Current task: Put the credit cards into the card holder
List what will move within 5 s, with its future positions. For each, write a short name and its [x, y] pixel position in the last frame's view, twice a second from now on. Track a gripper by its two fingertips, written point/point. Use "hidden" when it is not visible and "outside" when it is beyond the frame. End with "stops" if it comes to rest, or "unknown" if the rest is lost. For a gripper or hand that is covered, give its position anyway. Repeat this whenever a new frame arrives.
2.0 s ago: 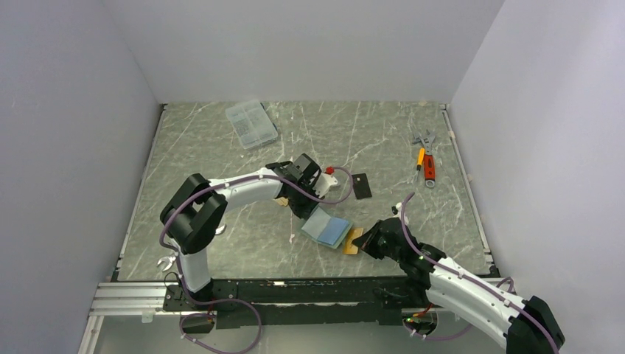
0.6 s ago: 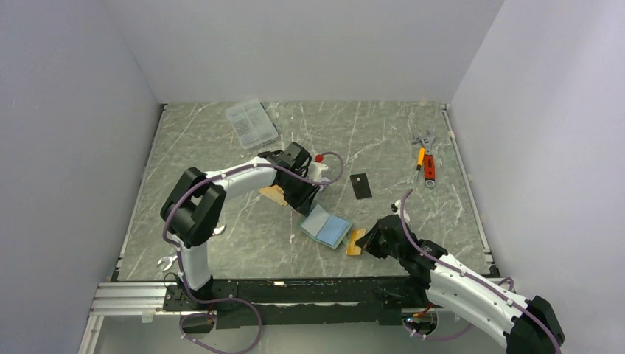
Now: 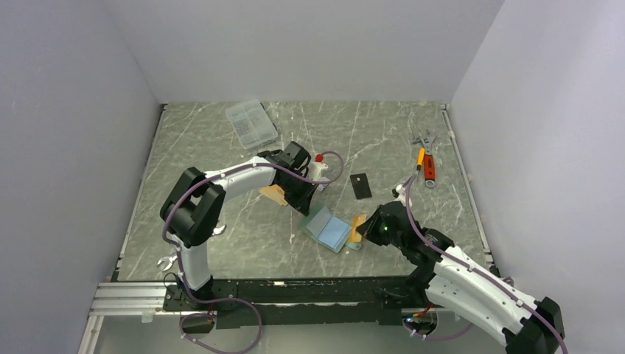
orange credit card: [358, 228] [338, 227] [328, 227] [328, 229] [331, 232] [337, 234] [341, 244] [342, 249] stops
robot's left gripper: [308, 214]/[308, 214] [308, 214]/[309, 215] [304, 208]/[309, 211] [307, 216]/[312, 219] [312, 222]/[317, 225] [309, 222]/[309, 222] stops
robot's right gripper: [359, 228]/[359, 228] [336, 226]/[336, 226] [326, 227]/[326, 227] [330, 227]/[330, 227] [331, 230]/[332, 230] [338, 233]/[338, 233] [343, 245]/[343, 245] [344, 250]/[344, 250] stops

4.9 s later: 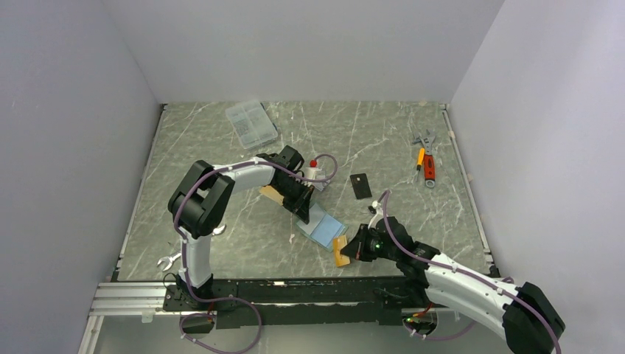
blue-green card holder: [321, 227] [321, 227] [321, 227] [321, 227] [321, 227] [322, 227] [323, 227] [324, 228] [322, 227] [311, 218] [311, 223]
orange credit card: [341, 250] [339, 249] [338, 247] [336, 242] [331, 238] [322, 230] [320, 230] [322, 227] [328, 217] [321, 215] [312, 213]
robot's left gripper: [308, 222]/[308, 222] [308, 222]/[308, 222] [308, 222]/[308, 222] [308, 222]/[308, 222] [308, 221]/[311, 222] [306, 213]/[309, 213] [308, 215]/[311, 216] [308, 218]/[308, 218] [305, 221]/[305, 221] [294, 216]/[294, 216] [292, 219]/[293, 219]
robot's right gripper: [342, 250]/[342, 250] [340, 249]/[341, 249] [338, 247]/[339, 248] [336, 239]/[337, 239] [331, 236]/[331, 236] [323, 230]/[323, 230] [321, 229]/[321, 229] [326, 231]/[326, 231] [330, 218]/[330, 218] [322, 214]/[322, 214] [313, 213]/[313, 213]

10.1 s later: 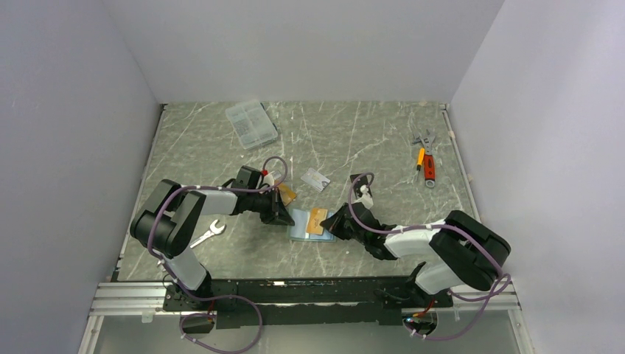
orange credit card: [316, 221] [314, 222] [312, 225] [311, 226] [310, 227] [308, 227] [307, 227] stops
robot's right gripper: [323, 223]/[323, 223] [320, 224]/[320, 224] [316, 227]/[316, 227] [317, 230]/[318, 230] [313, 229]/[313, 230] [311, 229]/[314, 230] [318, 230]/[321, 230] [315, 226]/[315, 226] [308, 225]/[309, 225] [313, 227]/[314, 227] [308, 226]/[308, 226]

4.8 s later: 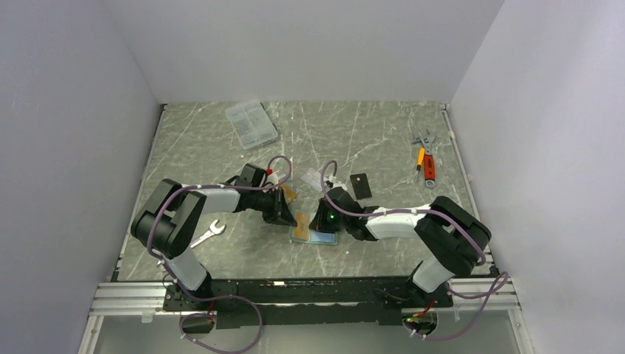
robot's left gripper: [296, 224]/[296, 224] [290, 225]/[299, 223] [292, 223]/[299, 223] [295, 209]/[301, 212] [309, 243]/[311, 251] [307, 247]/[307, 257] [300, 240]/[299, 249] [297, 178]/[305, 206] [283, 160]/[288, 170] [293, 162]/[304, 183] [295, 161]/[302, 185]
robot's right gripper: [310, 226]/[310, 226] [306, 229]/[306, 229] [318, 235]/[319, 235] [325, 216]/[335, 217] [340, 232]/[350, 233] [348, 231]/[357, 233] [349, 219]/[358, 222] [345, 185]/[365, 191] [335, 160]/[355, 167] [320, 160]/[334, 167] [314, 165]/[325, 171]

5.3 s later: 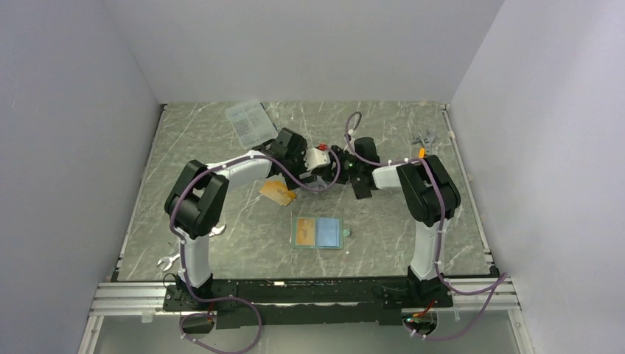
robot's left gripper: [295, 159]/[301, 183] [292, 158]/[299, 181] [297, 158]/[303, 181] [300, 161]/[305, 184] [302, 160]/[307, 184] [305, 154]/[310, 177] stops

